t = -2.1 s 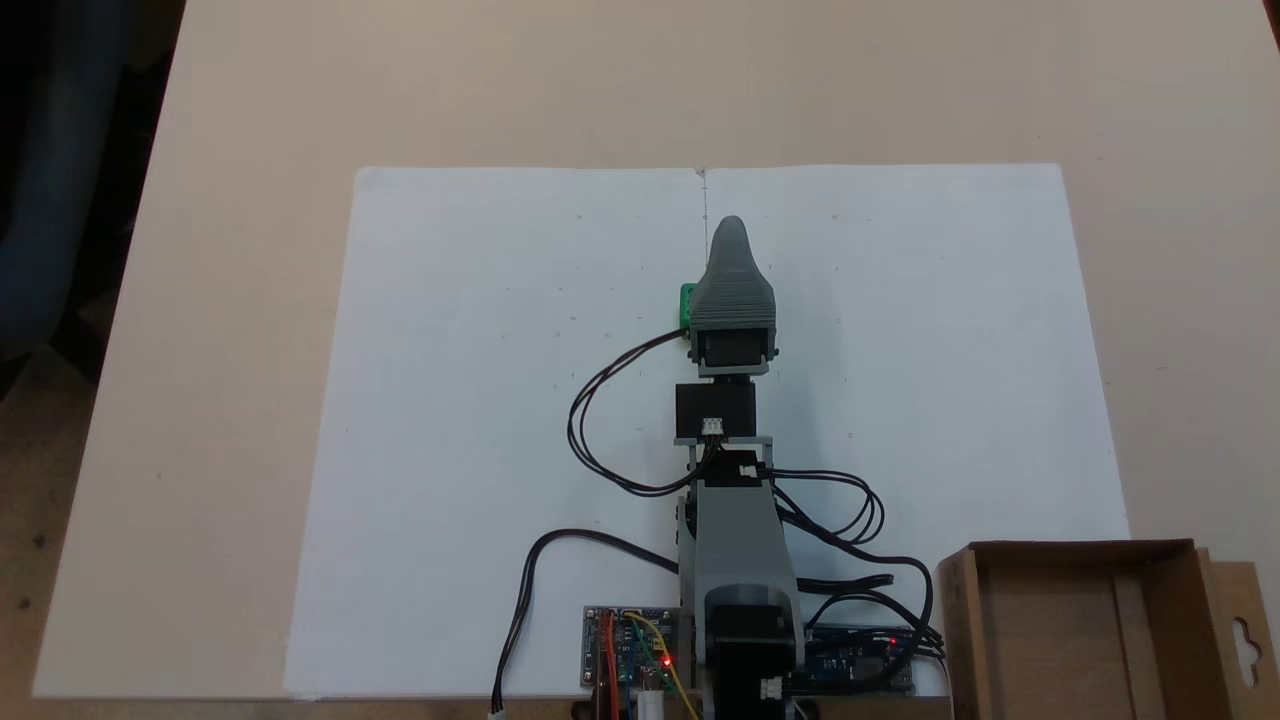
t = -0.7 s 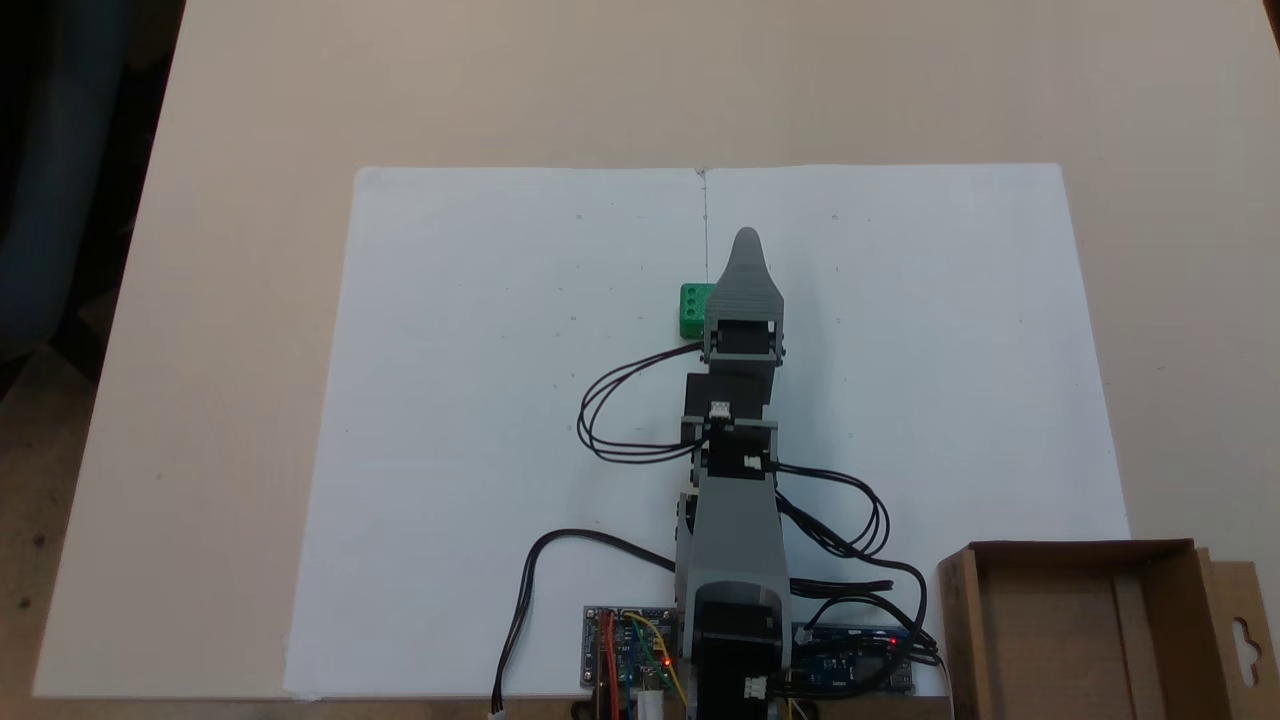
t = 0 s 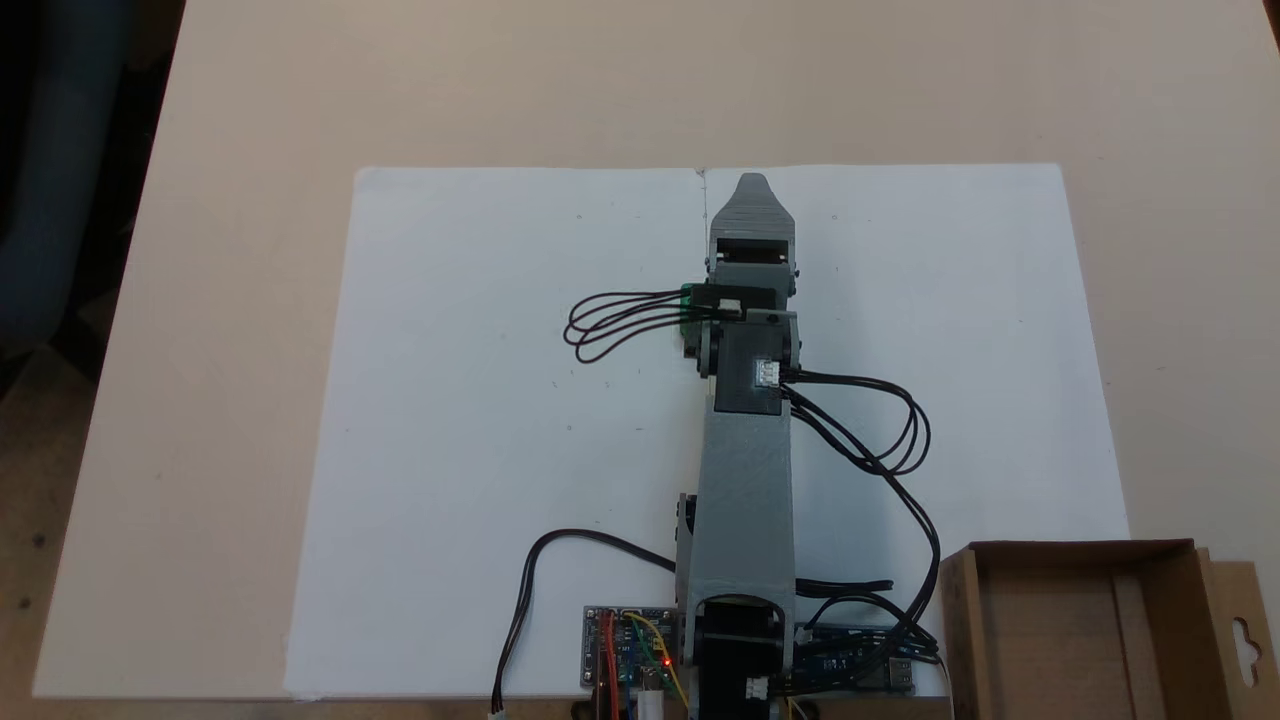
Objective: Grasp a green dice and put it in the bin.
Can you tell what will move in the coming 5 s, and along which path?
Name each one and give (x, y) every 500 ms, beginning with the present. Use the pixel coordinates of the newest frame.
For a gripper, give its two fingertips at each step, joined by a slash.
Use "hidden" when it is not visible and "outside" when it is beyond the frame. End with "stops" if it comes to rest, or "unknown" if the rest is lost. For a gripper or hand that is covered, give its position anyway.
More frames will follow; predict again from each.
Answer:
gripper: (766, 87)/(753, 154) (762, 90)/(750, 168) (732, 116)/(728, 191) (718, 137)/(723, 210) (699, 156)/(707, 225) (690, 170)/(700, 237) (689, 171)/(698, 236) (687, 177)/(696, 239) (682, 188)/(691, 242) (686, 189)/(694, 238) (692, 201)/(697, 234)

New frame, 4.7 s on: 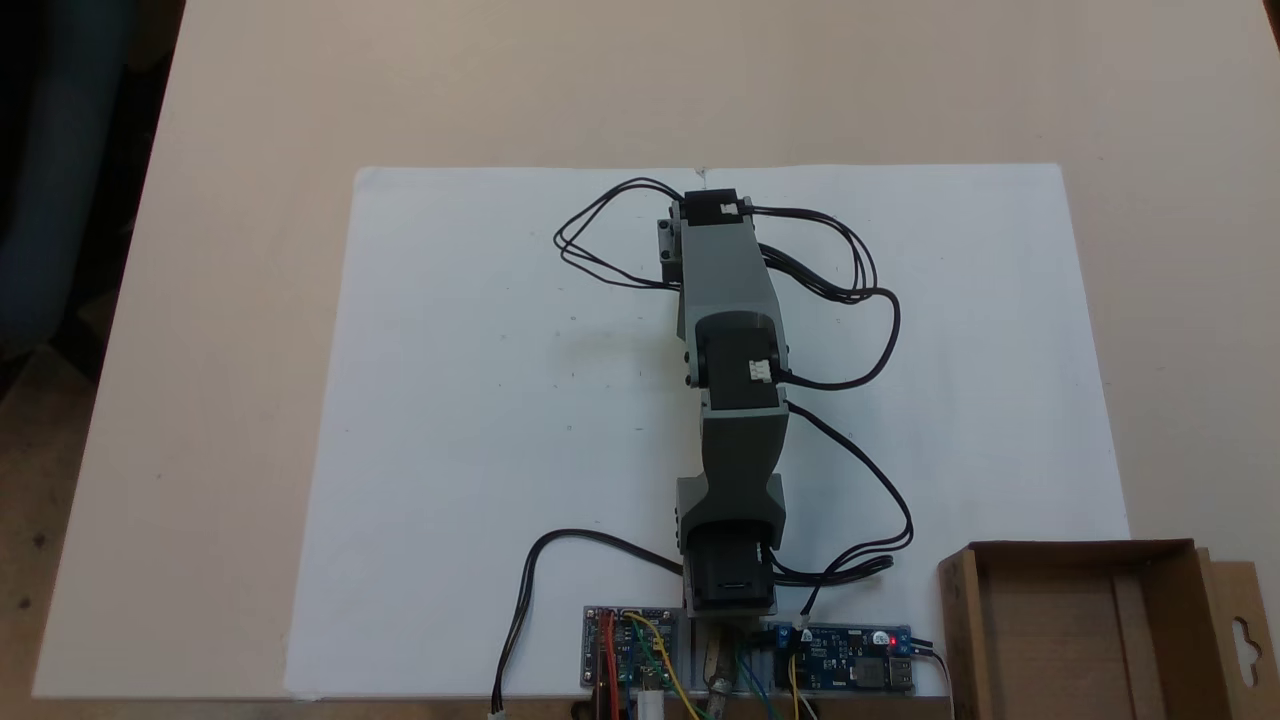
green dice: hidden hidden hidden (1092, 634) (1094, 655) (1096, 682) stops
gripper: (690, 188)/(697, 238) (701, 198)/(705, 231) (998, 93)/(980, 130) outside outside outside outside/(1263, 99) (834, 15)/(822, 87) (777, 103)/(773, 154) (748, 198)/(743, 234) (743, 224)/(736, 239)

